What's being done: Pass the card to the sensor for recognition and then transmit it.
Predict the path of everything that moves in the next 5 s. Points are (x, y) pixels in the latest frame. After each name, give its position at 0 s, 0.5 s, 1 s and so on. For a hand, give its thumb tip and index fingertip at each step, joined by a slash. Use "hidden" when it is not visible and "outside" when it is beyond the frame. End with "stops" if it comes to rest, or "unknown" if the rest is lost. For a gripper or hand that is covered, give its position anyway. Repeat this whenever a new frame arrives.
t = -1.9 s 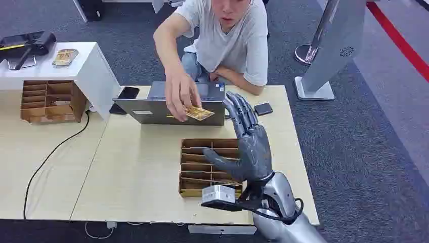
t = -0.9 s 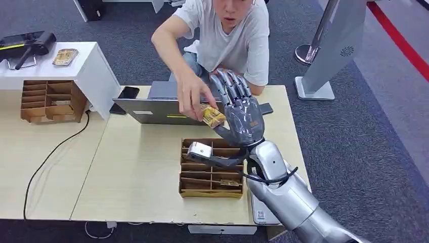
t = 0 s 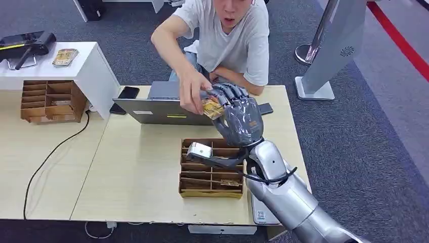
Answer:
yellow printed card: (212, 108) (211, 107) (211, 110) (217, 132) (224, 154) (231, 172) (242, 174) (246, 175) (247, 175) (247, 175) (253, 183)
robot hand: (214, 117)/(207, 93) (213, 113)/(212, 97) (215, 113)/(217, 104) (222, 134)/(223, 126) (230, 156)/(230, 147) (238, 173)/(238, 164) (248, 175)/(249, 167) (251, 177)/(253, 168) (252, 177)/(254, 168) (253, 177)/(255, 168) (257, 185)/(260, 176)
human hand on the left: (211, 89)/(201, 112) (201, 71)/(203, 82) (193, 58)/(202, 61) (188, 67)/(192, 71) (182, 77)/(182, 82) (177, 84)/(172, 90) (172, 84)/(166, 90) (169, 86)/(164, 93) (172, 87)/(167, 93) (174, 87)/(170, 94) (182, 86)/(179, 93)
human hand on the right: (212, 72)/(211, 80) (212, 72)/(211, 80) (212, 72)/(211, 80) (212, 72)/(211, 80) (212, 72)/(211, 80) (212, 72)/(211, 80) (211, 71)/(210, 79) (210, 72)/(209, 79) (202, 73)/(200, 81) (194, 75)/(192, 82) (194, 70)/(196, 77)

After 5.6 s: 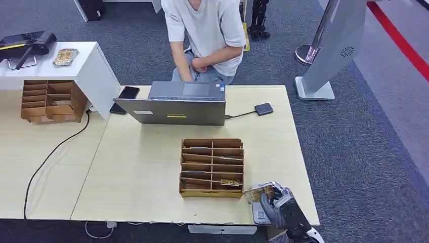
yellow printed card: (259, 193) (260, 195) (265, 196) (267, 197) (272, 199) (273, 201) (267, 197) (264, 195) stops
robot hand: (263, 195)/(265, 186) (265, 195)/(267, 187) (268, 196)/(271, 187) (271, 197)/(274, 188) (276, 199)/(280, 191) (278, 200)/(282, 192) (272, 197)/(276, 187) (269, 195)/(274, 184) stops
human hand on the left: (192, 85)/(190, 92) (203, 85)/(202, 93) (212, 85)/(212, 93) (218, 85)/(217, 93) stops
human hand on the right: (194, 63)/(200, 71) (199, 62)/(206, 70) (203, 62)/(210, 69) (206, 62)/(213, 70) stops

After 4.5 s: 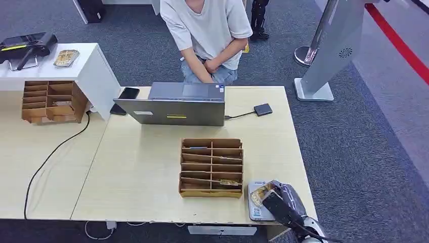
yellow printed card: (263, 195) (263, 194) (264, 194) (264, 194) (264, 189) (263, 183) (261, 169) (253, 150) (245, 130) (239, 109) (235, 104)
robot hand: (268, 195)/(273, 183) (268, 194)/(273, 183) (269, 194)/(273, 183) (269, 193)/(273, 182) (268, 190)/(271, 179) (268, 183)/(269, 175) (265, 171)/(266, 163) (259, 152)/(259, 143) (251, 132)/(252, 122) (245, 111)/(247, 101) (238, 107)/(241, 98)
human hand on the right: (206, 64)/(213, 72) (206, 64)/(213, 72) (206, 64)/(213, 72) (206, 64)/(213, 72) (206, 64)/(213, 72) (206, 63)/(213, 71) (206, 63)/(213, 71) (225, 64)/(227, 82) (249, 65)/(245, 96) (257, 75)/(250, 107) (250, 86)/(243, 113)

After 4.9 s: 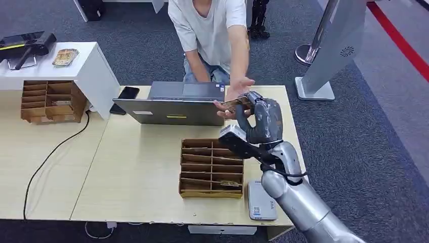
yellow printed card: (236, 104) (233, 102) (229, 91) (210, 63) (203, 62) (196, 60) (191, 59) stops
robot hand: (239, 106)/(243, 97) (230, 116)/(237, 97) (219, 134)/(239, 91) (220, 141)/(236, 97) (218, 147)/(233, 103) (213, 156)/(230, 111) (208, 177)/(231, 128) (210, 199)/(236, 149) (210, 212)/(232, 165) (210, 213)/(231, 167) (212, 213)/(227, 171)
human hand on the left: (212, 88)/(210, 96) (212, 88)/(210, 96) (212, 88)/(210, 96) (212, 87)/(210, 95) (202, 86)/(199, 94) (191, 86)/(187, 94) (183, 86)/(179, 94) stops
human hand on the right: (254, 82)/(244, 113) (236, 96)/(239, 111) (228, 85)/(235, 94) (208, 60)/(207, 68) (200, 60)/(198, 65) (193, 58)/(189, 62) (188, 56)/(184, 59) stops

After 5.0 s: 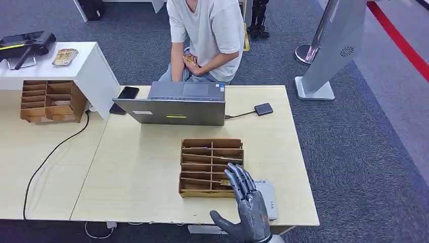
robot hand: (212, 213)/(227, 171) (216, 215)/(223, 177) (220, 209)/(226, 173) (224, 203)/(228, 170) (229, 197)/(231, 165) stops

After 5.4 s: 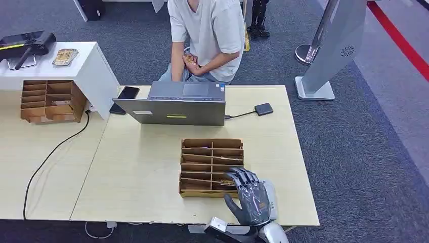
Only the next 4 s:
yellow printed card: (190, 59) (190, 59) (190, 59) (190, 59) (190, 59) (190, 59) (191, 59) (202, 60) (228, 87)
yellow printed card: (230, 184) (230, 184) (230, 184) (230, 185) (231, 186) (229, 180) (231, 175) (234, 168) (232, 153)
robot hand: (227, 195)/(227, 175) (227, 195)/(228, 176) (227, 195)/(229, 177) (228, 194)/(230, 178) (228, 188)/(230, 180) (226, 181)/(225, 175) (232, 177)/(231, 171) (236, 171)/(236, 164) (233, 155)/(233, 148)
human hand on the left: (182, 86)/(177, 94) (182, 86)/(177, 94) (182, 86)/(177, 94) (182, 86)/(177, 94) (182, 86)/(177, 94) (182, 86)/(177, 94) (182, 86)/(177, 94) (184, 86)/(179, 95) (191, 88)/(187, 96)
human hand on the right: (188, 56)/(183, 58) (188, 56)/(183, 58) (188, 56)/(183, 58) (188, 56)/(183, 58) (188, 56)/(183, 58) (188, 56)/(183, 58) (188, 56)/(184, 58) (202, 53)/(196, 63) (235, 79)/(230, 94)

